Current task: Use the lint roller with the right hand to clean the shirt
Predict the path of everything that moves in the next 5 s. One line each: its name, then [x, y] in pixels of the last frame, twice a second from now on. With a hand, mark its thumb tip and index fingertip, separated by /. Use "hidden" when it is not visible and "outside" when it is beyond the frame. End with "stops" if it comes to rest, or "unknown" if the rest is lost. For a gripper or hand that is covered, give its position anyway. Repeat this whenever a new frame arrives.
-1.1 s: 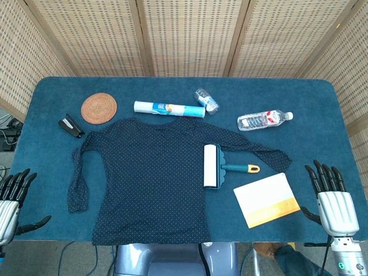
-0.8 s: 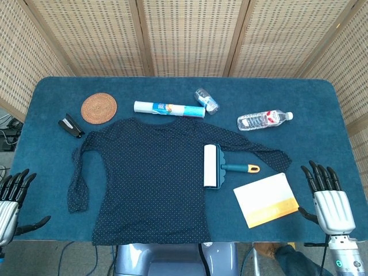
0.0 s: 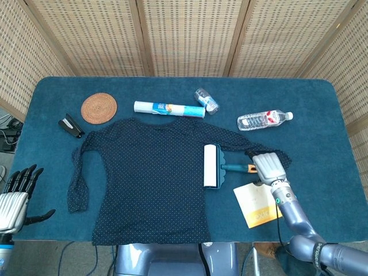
teal lint roller: [221, 167] [221, 167] [221, 167] [220, 165] [212, 157] [198, 152] [183, 164] [166, 187] [172, 183] [194, 158] [185, 165]
left robot hand: [55, 210]/[44, 168] [56, 209]/[44, 167] [55, 209]/[43, 167] [56, 209]/[45, 168] [57, 209]/[46, 168] [57, 208]/[46, 167] [58, 208]/[48, 167] [59, 208]/[50, 168] [60, 209]/[51, 168] stops
right robot hand: [254, 183]/[245, 154] [247, 180]/[240, 157] [246, 177]/[241, 160] [244, 172]/[240, 159] [233, 159]/[228, 150] [211, 149]/[206, 142] [194, 160]/[188, 154] [177, 182]/[172, 176] [184, 179]/[178, 172] [207, 155]/[200, 150] [199, 163]/[190, 157]

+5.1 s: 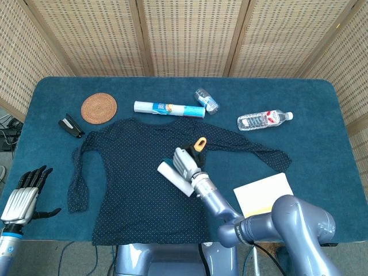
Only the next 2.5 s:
teal lint roller: [181, 168] [169, 185] [186, 165] [197, 154] [205, 149] [206, 150]
right robot hand: [195, 166]/[187, 160] [183, 182]/[173, 176] [200, 162]/[192, 155] [209, 156]/[198, 137] [214, 154]/[200, 122] [267, 163]/[255, 128]

